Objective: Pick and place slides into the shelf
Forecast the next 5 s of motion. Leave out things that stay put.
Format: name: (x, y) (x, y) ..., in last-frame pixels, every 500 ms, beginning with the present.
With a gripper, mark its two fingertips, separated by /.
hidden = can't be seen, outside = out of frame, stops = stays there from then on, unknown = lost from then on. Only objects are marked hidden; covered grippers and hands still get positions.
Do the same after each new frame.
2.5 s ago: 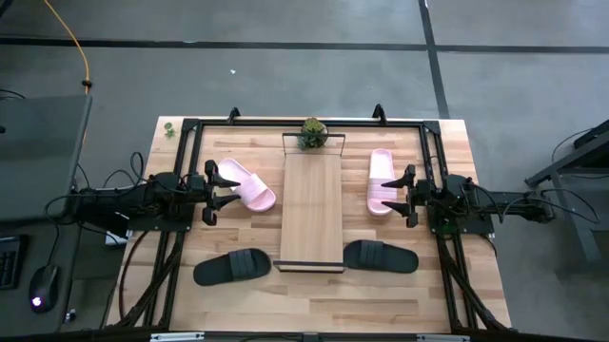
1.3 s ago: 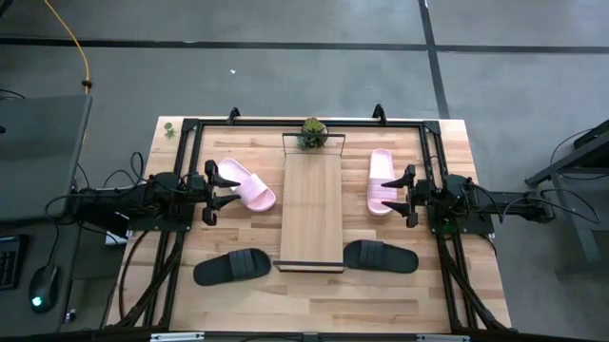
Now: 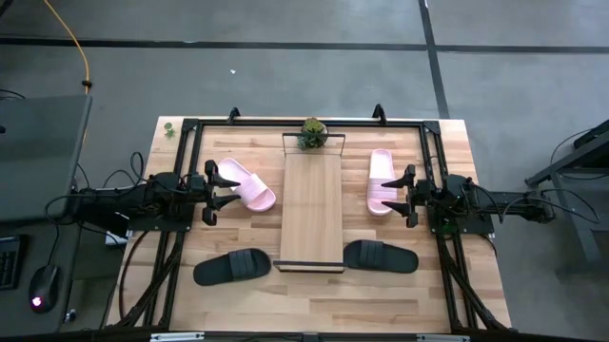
robot's left gripper: (240, 186)/(240, 196) (240, 185)/(240, 195) (240, 184)/(239, 193) (237, 173)/(239, 181) (235, 168)/(236, 175) (219, 158)/(218, 167) (226, 154)/(226, 163) (235, 153)/(237, 161) (237, 156)/(238, 166) (238, 157)/(239, 167) (244, 155)/(245, 164)
robot's right gripper: (380, 202)/(380, 186) (380, 202)/(380, 185) (380, 200)/(380, 186) (380, 196)/(380, 184) (388, 190)/(386, 177) (403, 173)/(403, 158) (407, 169)/(407, 154) (396, 165)/(399, 151) (398, 148)/(406, 135) (419, 126)/(431, 113) (427, 112)/(441, 99)

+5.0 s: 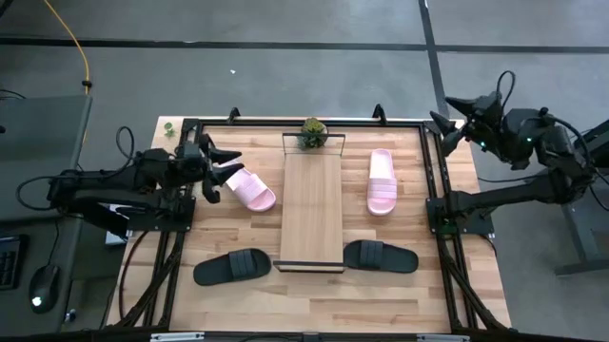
robot's left gripper: (244, 155)/(245, 164) (260, 156)/(263, 166) stops
robot's right gripper: (427, 112)/(441, 99) (426, 102)/(441, 92) (419, 98)/(434, 90) (409, 102)/(421, 95) (406, 124)/(415, 117) (401, 148)/(408, 141) (397, 162)/(404, 155) (385, 168)/(390, 160) (378, 179)/(383, 172) (374, 187)/(378, 181) (373, 195)/(376, 188)

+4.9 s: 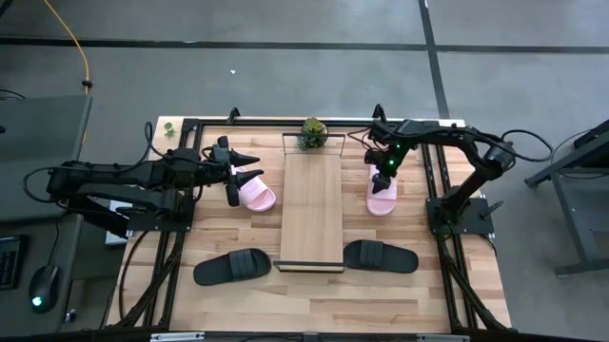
pink slide sandal: (382, 182) (382, 183) (382, 183) (382, 183) (380, 175) (377, 165) (374, 155) (359, 148) (347, 152) (343, 157) (342, 163)
robot's right gripper: (373, 194)/(376, 187) (372, 194)/(374, 188) (374, 191)/(374, 191) (373, 191)/(373, 191) (369, 183)/(369, 183) (365, 172)/(365, 172) (362, 160)/(362, 160) (348, 150)/(348, 150) (334, 160)/(335, 160) (329, 163)/(329, 162) (329, 165)/(329, 164)

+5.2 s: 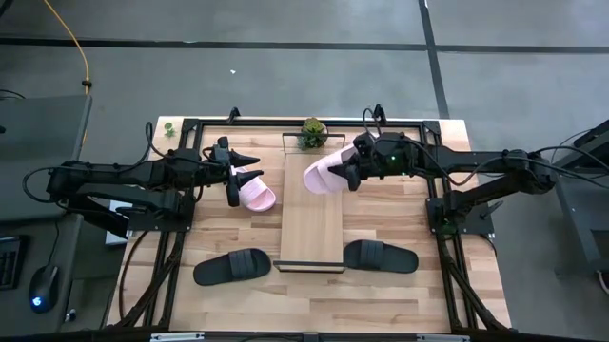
pink slide sandal: (342, 166) (344, 177) (345, 181) (327, 203) (321, 218) (319, 229) (317, 238) (318, 243) (318, 243) (314, 248) (314, 248)
robot's right gripper: (328, 169)/(329, 169) (332, 171)/(332, 171) (330, 174)/(330, 174) (311, 196)/(312, 196) (306, 211)/(306, 211) (305, 219)/(305, 220) (300, 231)/(300, 231) (302, 232)/(302, 232) (302, 232)/(302, 232) (297, 237)/(298, 237) (298, 238)/(298, 238)

